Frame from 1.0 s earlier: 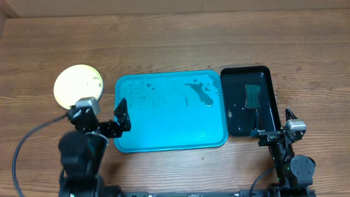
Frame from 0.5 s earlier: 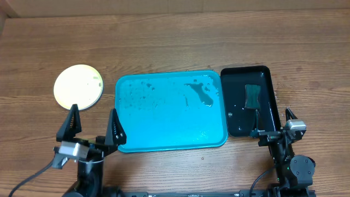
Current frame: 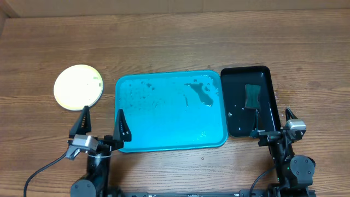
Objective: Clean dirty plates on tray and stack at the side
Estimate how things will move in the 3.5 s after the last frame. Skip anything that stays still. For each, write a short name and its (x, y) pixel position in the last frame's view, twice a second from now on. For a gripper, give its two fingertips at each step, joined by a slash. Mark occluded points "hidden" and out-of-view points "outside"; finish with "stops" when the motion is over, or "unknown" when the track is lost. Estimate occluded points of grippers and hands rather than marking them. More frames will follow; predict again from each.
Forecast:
robot's left gripper: (88, 106)/(119, 109) (99, 112)/(127, 112) (101, 115)/(129, 116) stops

